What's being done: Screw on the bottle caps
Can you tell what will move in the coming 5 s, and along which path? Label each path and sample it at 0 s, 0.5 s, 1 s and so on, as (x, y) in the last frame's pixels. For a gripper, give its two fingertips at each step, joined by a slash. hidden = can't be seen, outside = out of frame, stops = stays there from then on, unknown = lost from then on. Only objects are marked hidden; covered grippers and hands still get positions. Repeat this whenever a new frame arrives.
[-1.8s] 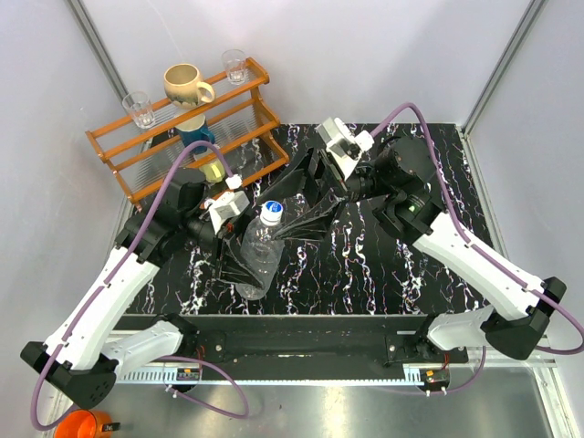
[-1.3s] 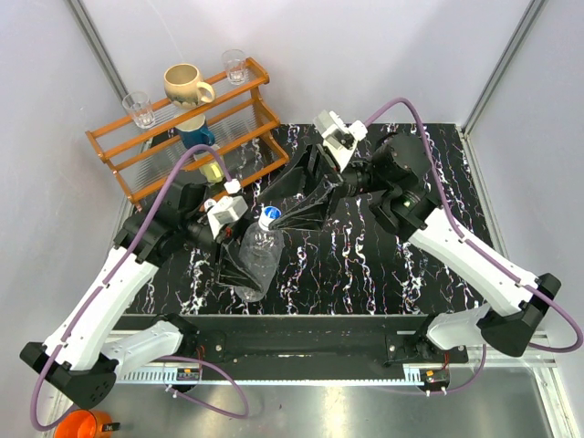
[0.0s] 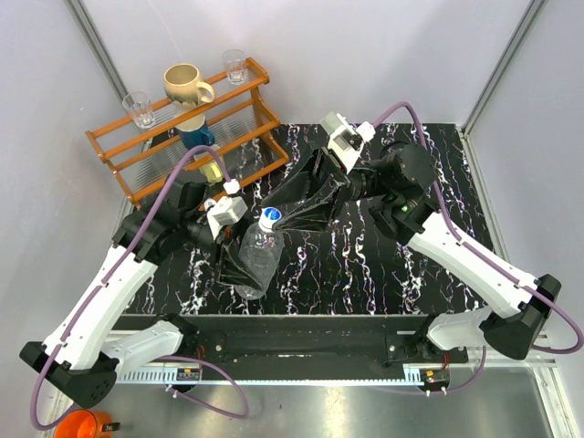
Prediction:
clear plastic bottle with blue-and-white cap: (259, 255) (259, 255) (260, 252) (260, 231) (262, 228) (263, 226) (265, 241) (263, 250) (260, 256) stops
left gripper: (261, 288)/(266, 251) (262, 287)/(266, 250) (265, 283)/(267, 247) (268, 257)/(265, 230) (269, 253)/(264, 228) (270, 250)/(263, 226) (269, 268)/(267, 238) (266, 279)/(267, 246) (264, 287)/(266, 251) stops
right gripper: (273, 228)/(261, 203) (268, 225)/(256, 207) (270, 223)/(264, 205) (270, 194)/(274, 181) (278, 194)/(287, 178) (287, 196)/(299, 175) (302, 213)/(309, 176) (292, 225)/(285, 187) (281, 233)/(262, 198) (282, 232)/(265, 202) (281, 230)/(265, 209)

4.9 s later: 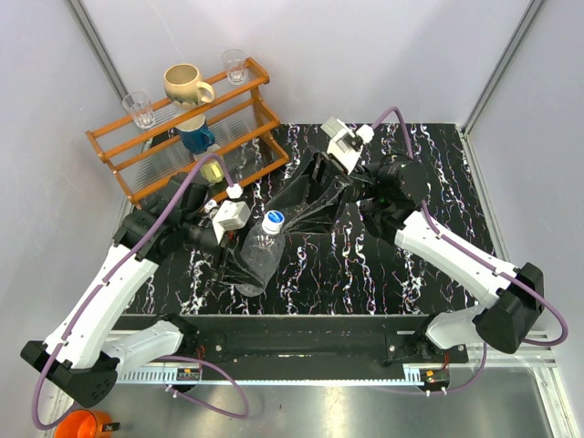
clear plastic bottle with blue-and-white cap: (261, 255) (262, 253) (262, 251) (261, 244) (257, 227) (257, 222) (262, 242) (257, 252) stops
left gripper: (264, 287)/(266, 251) (266, 283)/(268, 248) (267, 281)/(268, 247) (266, 272)/(266, 240) (262, 250)/(254, 225) (262, 245)/(252, 222) (268, 272)/(266, 240) (263, 284)/(265, 247) (263, 284)/(265, 248) (265, 283)/(266, 246) (265, 280)/(267, 245)
right gripper: (281, 231)/(265, 209) (280, 227)/(266, 207) (278, 223)/(267, 206) (275, 212)/(269, 197) (271, 195)/(271, 183) (280, 192)/(284, 173) (313, 215)/(314, 170) (288, 215)/(273, 187) (288, 211)/(267, 185) (274, 217)/(255, 196) (265, 218)/(253, 205)

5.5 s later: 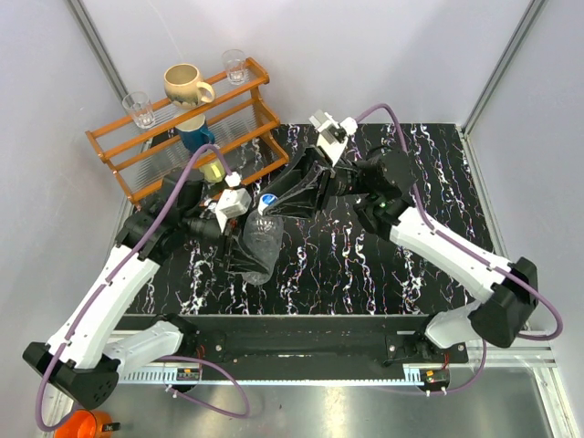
clear plastic bottle with blue-and-white cap: (261, 242) (256, 218) (256, 215) (256, 219) (256, 232) (256, 246) (256, 244) (256, 242) (255, 226) (254, 208) (254, 203)
left gripper: (269, 272)/(267, 239) (265, 238)/(254, 217) (266, 237)/(255, 215) (266, 243)/(258, 218) (264, 259)/(261, 230) (263, 276)/(264, 241) (265, 273)/(265, 240) (266, 270)/(265, 237) (263, 251)/(255, 225) (259, 230)/(245, 211) (259, 224)/(243, 206)
right gripper: (264, 213)/(256, 197) (256, 182)/(262, 172) (266, 202)/(258, 186) (273, 216)/(256, 194) (273, 218)/(258, 194) (273, 220)/(259, 193) (267, 215)/(257, 193) (261, 209)/(256, 193) (277, 199)/(275, 188) (293, 188)/(296, 182) (294, 189)/(299, 185)

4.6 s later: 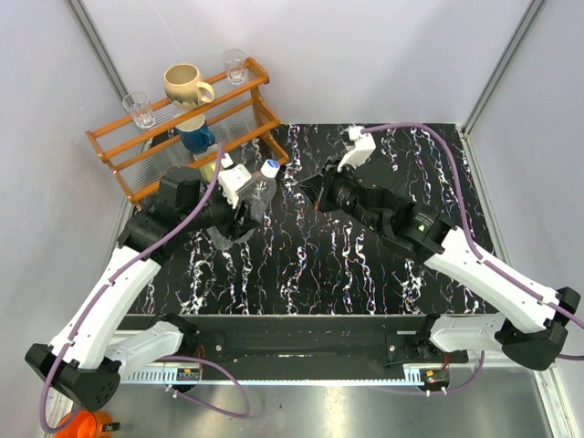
clear plastic bottle with blue-and-white cap: (254, 203) (254, 205) (258, 215) (258, 217) (255, 222) (253, 228) (253, 231) stops
left gripper: (258, 224)/(242, 207) (261, 226)/(245, 208) (267, 238)/(256, 216) (264, 241)/(255, 219) (243, 249)/(247, 228) (222, 257)/(238, 237) (213, 261)/(235, 241) stops
right gripper: (298, 185)/(302, 181) (288, 189)/(295, 183) (261, 182)/(277, 170) (257, 184)/(274, 172) (248, 195)/(264, 183) (239, 207)/(254, 195) (237, 214)/(251, 202) (241, 216)/(255, 204) (247, 228)/(247, 215) (257, 243)/(239, 227) (259, 244)/(241, 227)

